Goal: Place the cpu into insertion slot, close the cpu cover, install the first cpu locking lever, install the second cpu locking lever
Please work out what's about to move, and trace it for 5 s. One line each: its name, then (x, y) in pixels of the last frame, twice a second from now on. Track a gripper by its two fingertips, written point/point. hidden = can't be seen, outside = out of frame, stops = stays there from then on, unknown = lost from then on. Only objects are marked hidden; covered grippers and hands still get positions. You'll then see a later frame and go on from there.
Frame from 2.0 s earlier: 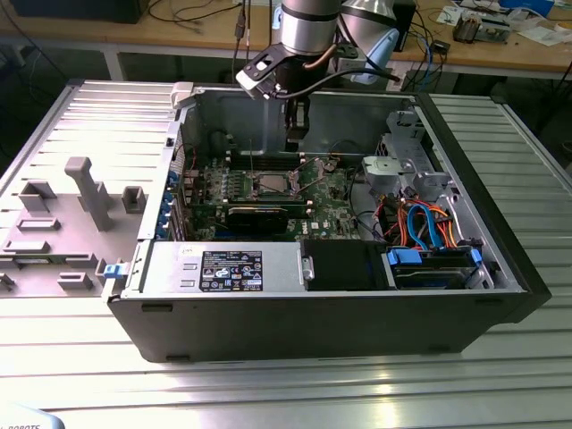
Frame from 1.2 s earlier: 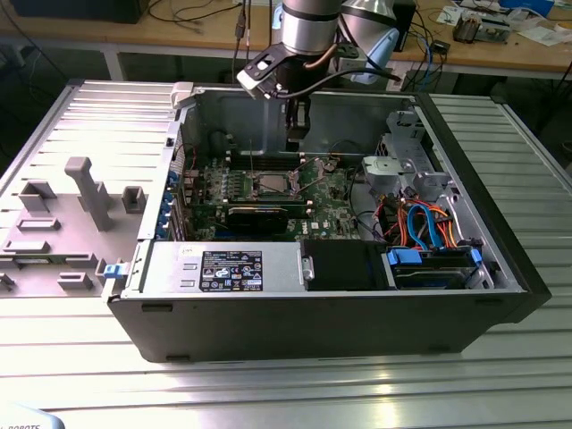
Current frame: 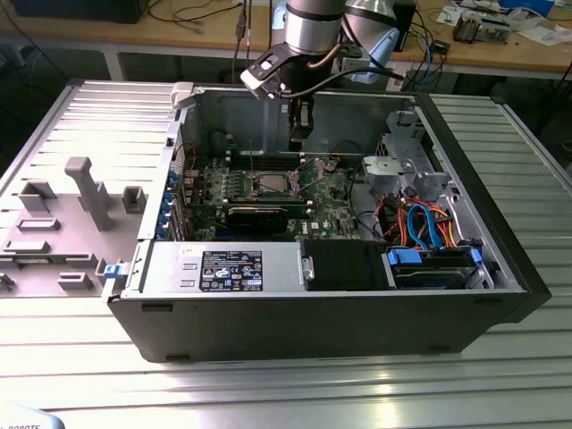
gripper: (294, 150)/(294, 150) (295, 150)/(295, 150) (296, 150)/(296, 150) (297, 150)/(297, 150) (299, 150)/(299, 149) (300, 150)/(300, 149) (303, 150)/(303, 149) (306, 150)/(306, 149) stops

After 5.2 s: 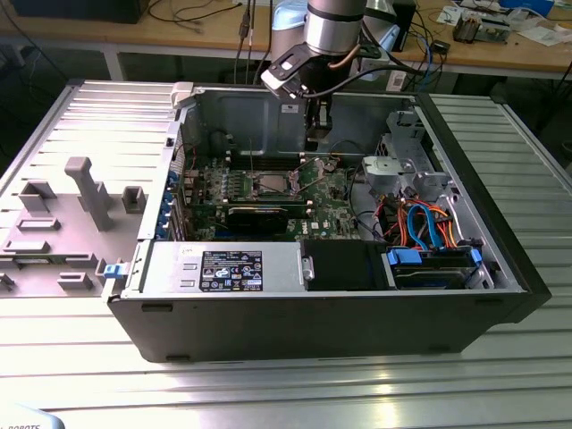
gripper: (310, 150)/(310, 150) (311, 150)/(311, 150) (312, 150)/(312, 150) (314, 150)/(314, 150) (317, 150)/(317, 150) (320, 151)/(320, 150) stops

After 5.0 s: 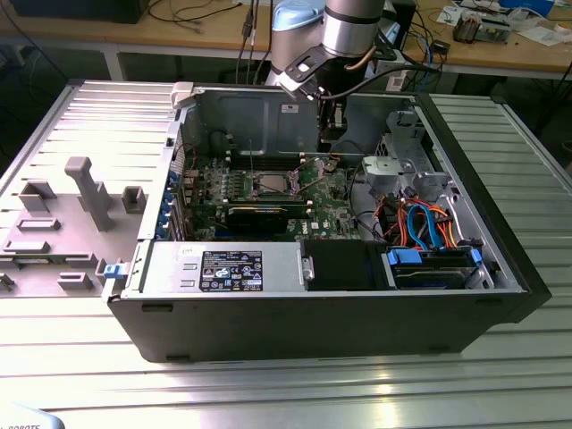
gripper: (322, 151)/(322, 151) (323, 151)/(323, 151) (323, 151)/(323, 151) (324, 151)/(324, 150) (324, 151)/(324, 150) (324, 151)/(324, 150) (329, 159)/(329, 159) (332, 166)/(332, 166) (330, 170)/(330, 170) stops

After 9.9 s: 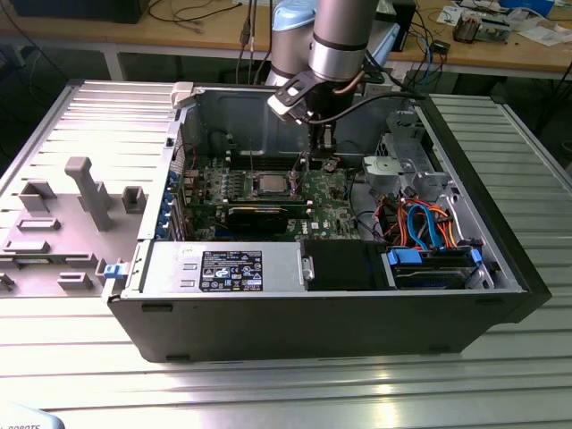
metal CPU socket cover: (299, 172) (299, 172) (298, 171) (297, 171) (296, 171) (295, 171) (292, 171) (284, 173) (279, 176) (277, 178) (274, 181)
gripper: (314, 168)/(314, 168) (313, 168)/(312, 168) (311, 168)/(311, 168) (309, 168)/(309, 168) (308, 168)/(308, 168) (305, 168)/(305, 168) (302, 168)/(302, 168) (280, 171)/(280, 171) (273, 172)/(273, 172) (268, 176)/(268, 175) (264, 180)/(264, 180)

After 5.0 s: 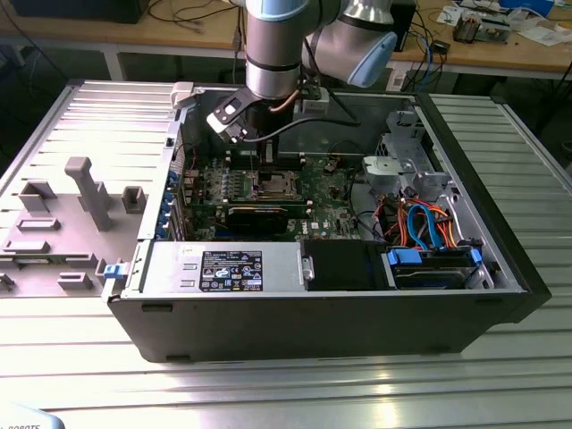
gripper: (264, 180)/(264, 180) (258, 182)/(258, 181) (257, 184)/(257, 183) (256, 182)/(256, 181) (256, 183)/(256, 182) (256, 181)/(256, 181) (262, 180)/(262, 180) (273, 180)/(273, 180) (282, 180)/(282, 180) stops

